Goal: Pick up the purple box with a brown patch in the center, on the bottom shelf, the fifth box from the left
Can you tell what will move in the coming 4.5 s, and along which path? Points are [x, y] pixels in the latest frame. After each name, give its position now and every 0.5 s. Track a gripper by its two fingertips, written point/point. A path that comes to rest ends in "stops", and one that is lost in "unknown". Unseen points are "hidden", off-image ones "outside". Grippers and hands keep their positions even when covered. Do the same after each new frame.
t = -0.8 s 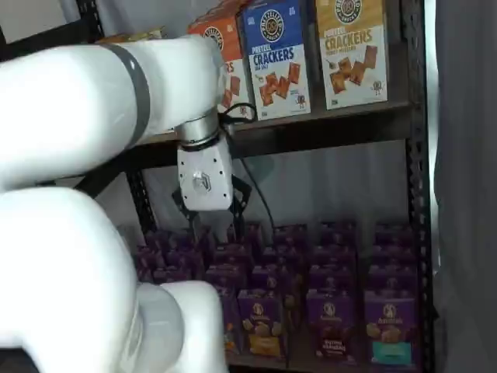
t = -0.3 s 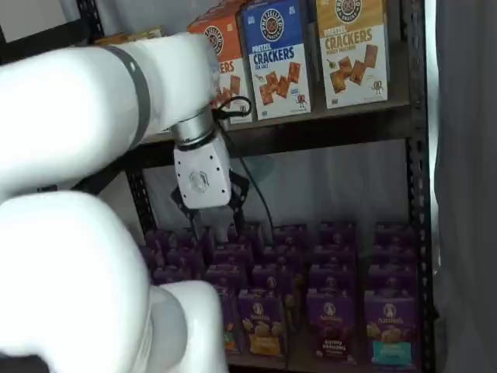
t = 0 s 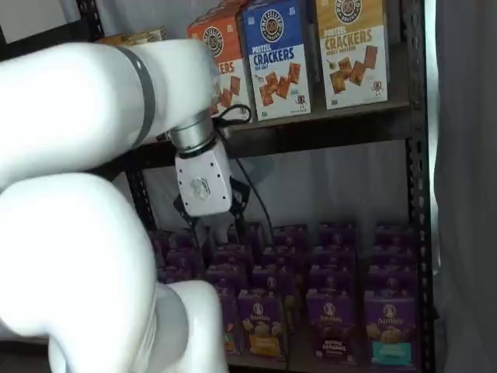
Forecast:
gripper: [204, 239]/[241, 234] [218, 248]/[254, 244] [233, 258]/[268, 255] [241, 266]/[275, 264] [251, 277]/[284, 275] [260, 288]/[293, 287] [269, 298]/[302, 297] [278, 305]/[310, 304] [286, 306]/[317, 305] [294, 298]/[323, 298]

